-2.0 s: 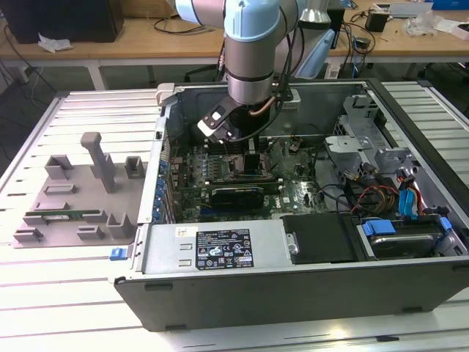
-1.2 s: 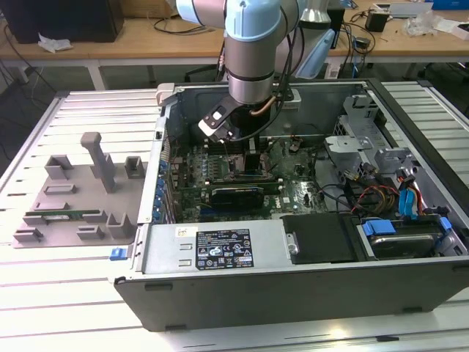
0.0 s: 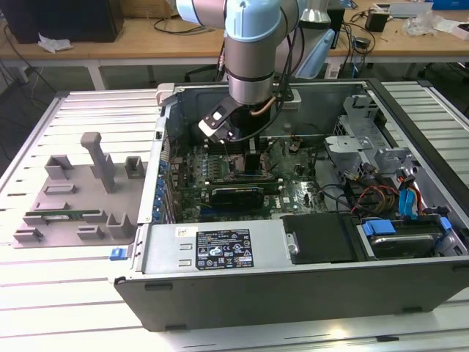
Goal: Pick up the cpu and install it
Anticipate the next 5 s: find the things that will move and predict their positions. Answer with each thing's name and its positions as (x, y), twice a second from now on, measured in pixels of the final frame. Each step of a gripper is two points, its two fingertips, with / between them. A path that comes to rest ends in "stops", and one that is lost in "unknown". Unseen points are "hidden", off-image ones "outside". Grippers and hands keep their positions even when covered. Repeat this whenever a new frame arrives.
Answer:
gripper: (250, 175)/(248, 160) (250, 175)/(248, 158) (250, 174)/(248, 157) (250, 175)/(248, 158) (251, 174)/(249, 158) (251, 172)/(249, 155) (251, 170)/(249, 154) (251, 169)/(249, 155) (250, 165)/(249, 160) stops

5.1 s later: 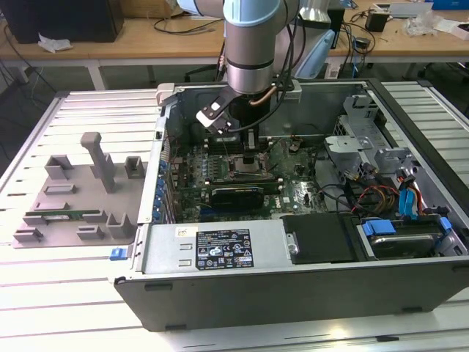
gripper: (249, 163)/(249, 163) (248, 165)/(248, 165) (248, 166)/(248, 166) (248, 166)/(248, 166) (248, 167)/(248, 166) (248, 167)/(248, 167) (248, 163)/(248, 162) (249, 154)/(249, 154) (250, 147)/(250, 146) stops

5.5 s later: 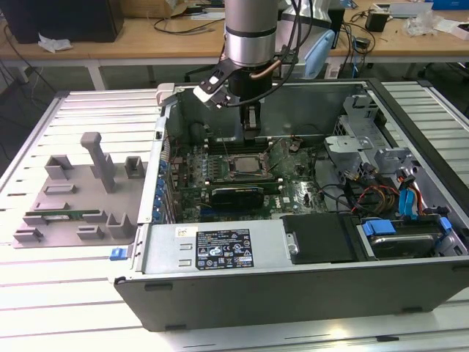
gripper: (250, 146)/(250, 146) (250, 144)/(250, 144) (250, 143)/(250, 142) (250, 142)/(250, 141) (260, 141)/(260, 141) (273, 141)/(273, 141) (290, 141)/(290, 140) (297, 143)/(297, 143) (297, 147)/(297, 147) (296, 150)/(295, 150) (293, 151)/(293, 151)

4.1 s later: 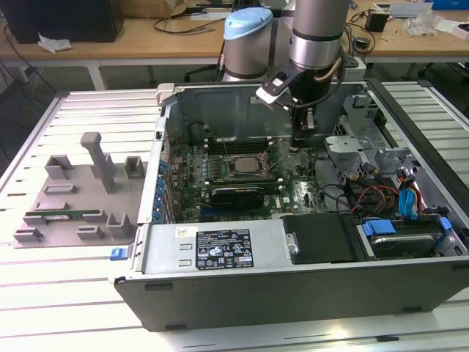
metal CPU socket cover: (275, 155) (275, 155) (273, 154) (270, 153) (264, 152) (257, 157) (248, 165) stops
gripper: (297, 148)/(297, 148) (295, 151)/(295, 150) (293, 151)/(292, 151) (285, 151)/(285, 151) (274, 151)/(274, 151) (267, 152)/(267, 152) (264, 152)/(264, 152) (264, 152)/(264, 152) (264, 152)/(264, 152) (259, 153)/(259, 153) (258, 153)/(258, 153)

